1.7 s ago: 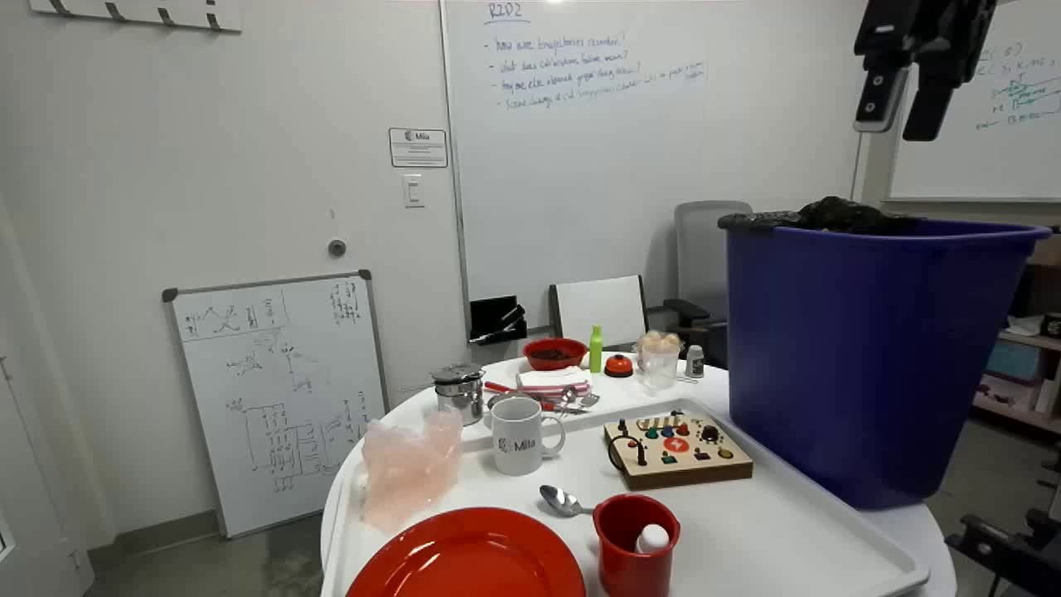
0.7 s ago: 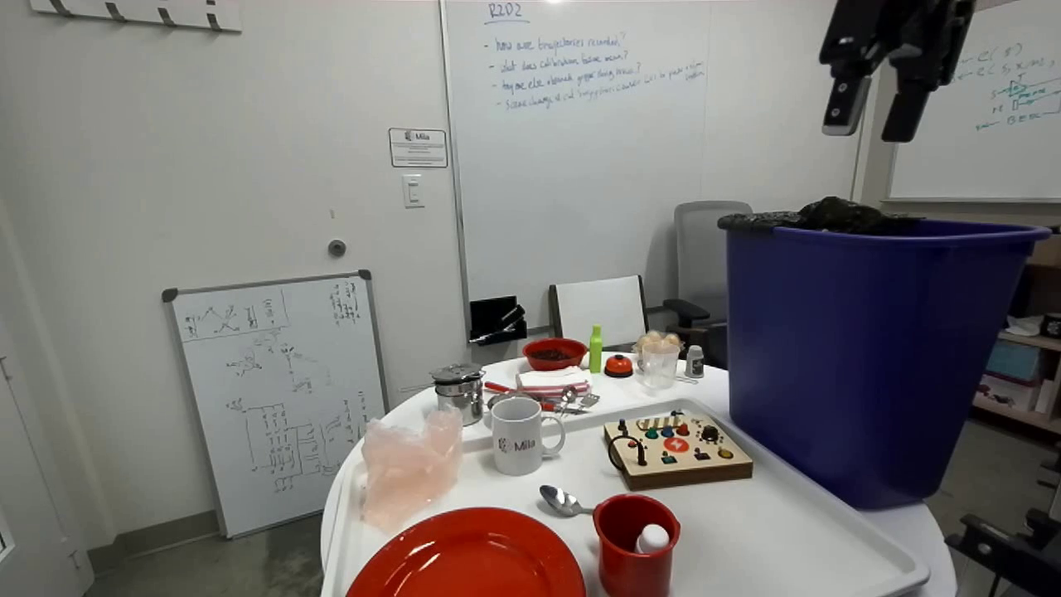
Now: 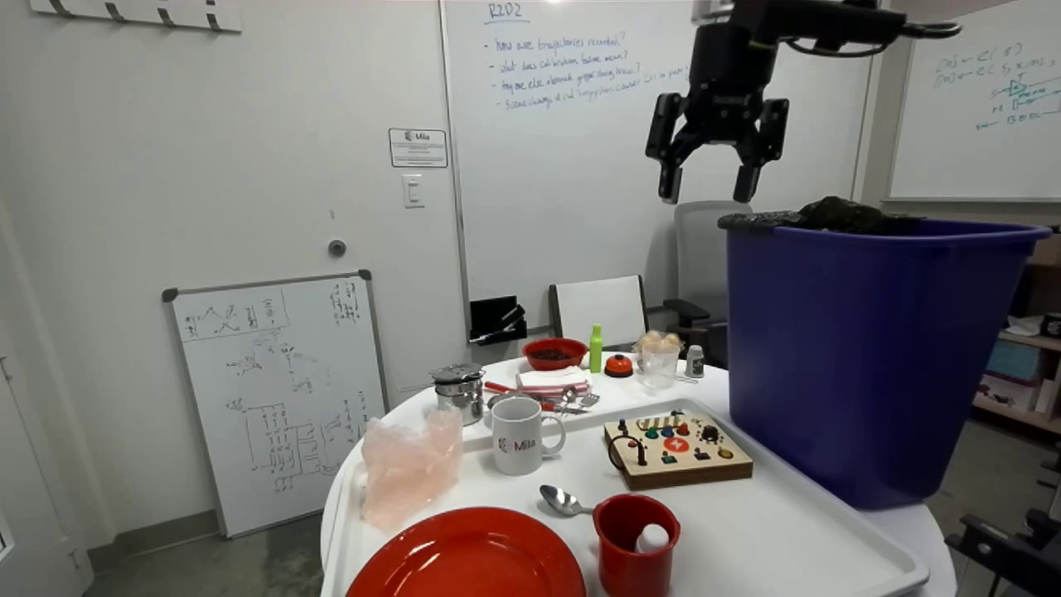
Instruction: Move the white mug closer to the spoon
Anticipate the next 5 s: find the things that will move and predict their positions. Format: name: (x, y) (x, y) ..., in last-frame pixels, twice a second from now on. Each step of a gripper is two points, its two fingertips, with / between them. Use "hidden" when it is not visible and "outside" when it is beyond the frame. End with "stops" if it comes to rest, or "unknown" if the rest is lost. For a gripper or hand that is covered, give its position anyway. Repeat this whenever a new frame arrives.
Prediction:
gripper: (736, 201)/(669, 203) (730, 205)/(663, 207) (706, 211)/(641, 214) (621, 249)/(572, 261) (585, 289)/(540, 301) (582, 291)/(537, 303) (561, 338)/(516, 352) (552, 362)/(510, 378) (556, 371)/(515, 389) (560, 393)/(519, 411) (559, 406)/(525, 422)

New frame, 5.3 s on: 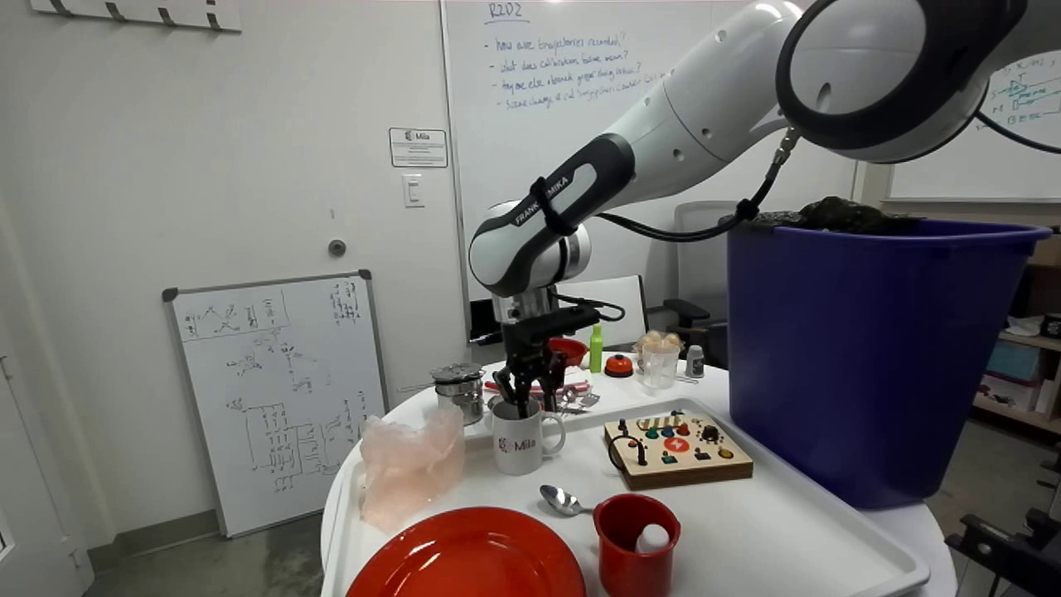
white mug: (521, 436) (519, 440) (498, 440) (477, 423) (472, 414) (474, 419) (484, 427) (496, 433) (532, 414) (555, 434) (574, 436)
gripper: (552, 415)/(530, 425) (539, 420)/(535, 422) (523, 423)/(519, 424) (494, 411)/(489, 411) (498, 401)/(492, 401) (495, 406)/(490, 406) (500, 416)/(495, 415) (517, 431)/(513, 429) (549, 414)/(546, 411) (570, 438)/(567, 434) (581, 438)/(580, 434)

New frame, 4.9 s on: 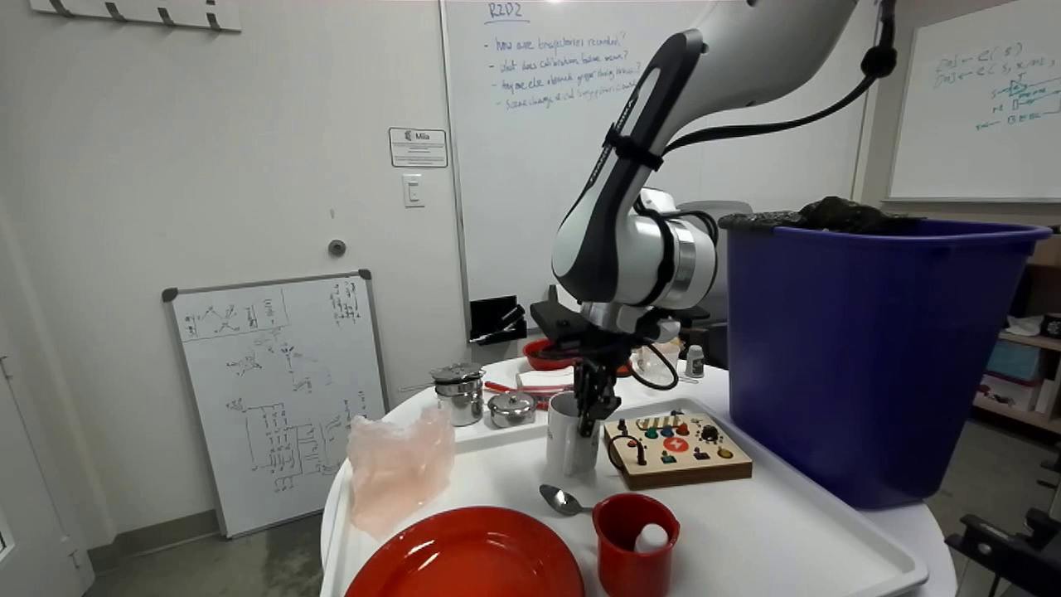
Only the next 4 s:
gripper: (581, 437)/(579, 434) (585, 440)/(581, 432) (587, 442)/(577, 416) (573, 420)/(552, 387) (589, 386)/(545, 359) (609, 379)/(551, 358) stops

